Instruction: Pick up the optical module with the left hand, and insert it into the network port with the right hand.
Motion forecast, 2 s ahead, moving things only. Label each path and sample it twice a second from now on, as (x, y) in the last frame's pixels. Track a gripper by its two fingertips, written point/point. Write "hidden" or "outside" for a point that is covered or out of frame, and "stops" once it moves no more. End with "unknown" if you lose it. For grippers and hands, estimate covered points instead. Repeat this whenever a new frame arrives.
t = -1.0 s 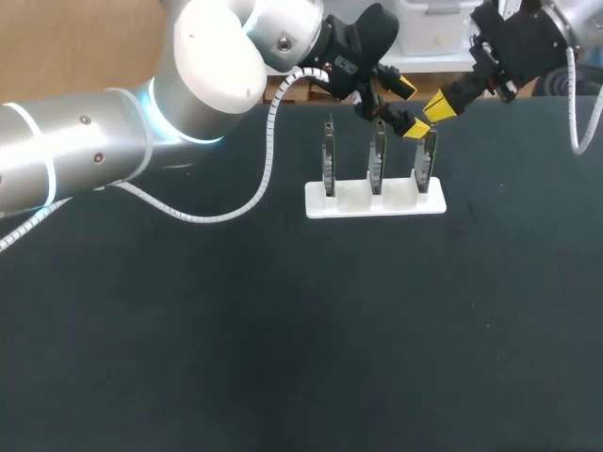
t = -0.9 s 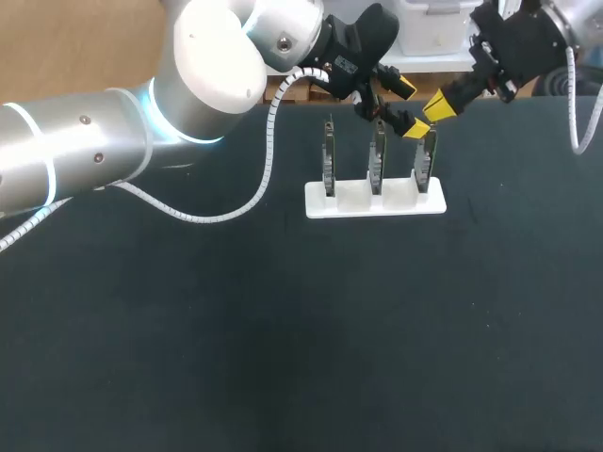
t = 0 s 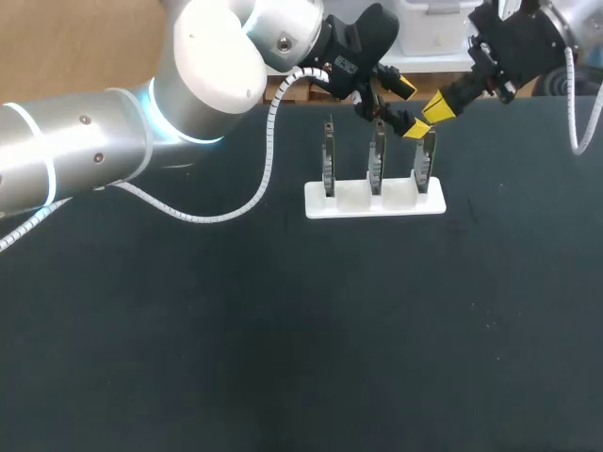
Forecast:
robot's left gripper: (411, 95)/(422, 131) (411, 95)/(422, 131) (411, 95)/(422, 131) (411, 85)/(423, 121) (405, 37)/(419, 78)
robot's right gripper: (427, 117)/(427, 117) (427, 119)/(427, 119) (425, 115)/(425, 114) (434, 96)/(434, 96) (451, 81)/(451, 81)

